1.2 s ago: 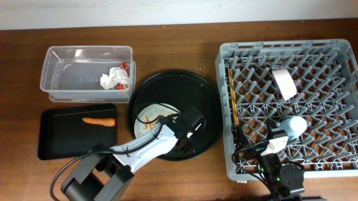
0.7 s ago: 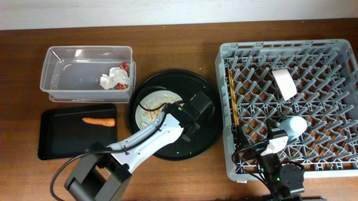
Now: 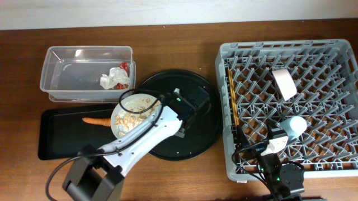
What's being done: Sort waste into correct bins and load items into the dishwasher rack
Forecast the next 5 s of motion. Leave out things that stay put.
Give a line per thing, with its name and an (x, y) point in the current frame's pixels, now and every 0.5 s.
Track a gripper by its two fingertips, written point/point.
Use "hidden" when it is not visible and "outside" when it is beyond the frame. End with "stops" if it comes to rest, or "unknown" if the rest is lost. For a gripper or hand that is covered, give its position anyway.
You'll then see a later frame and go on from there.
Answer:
light grey plate: (136, 118) (111, 127) (103, 125) (96, 122) (83, 122) (80, 120) (86, 113) (102, 97) (170, 45) (229, 71) (238, 89)
rice and food scraps: (135, 117) (112, 129) (100, 131) (88, 134) (83, 135) (80, 135) stops
left gripper: (157, 116)/(163, 119) (129, 117)/(135, 119) (118, 116)/(126, 115) (108, 113)/(114, 109) (86, 116)/(91, 111) (78, 117)/(82, 113) (83, 114)/(87, 111) (101, 104)/(103, 101) (174, 61)/(173, 57) (229, 75)/(228, 72) (225, 81)/(225, 77)

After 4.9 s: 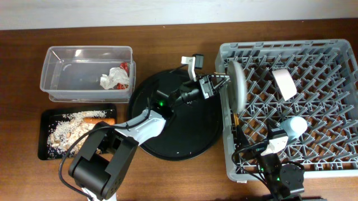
light grey plate: (238, 87) (241, 98) stops
left gripper: (228, 80)/(229, 77) (201, 92)/(202, 84) (152, 133)/(158, 104) (141, 125)/(149, 97) (133, 127)/(96, 104) (142, 135)/(110, 122) stops

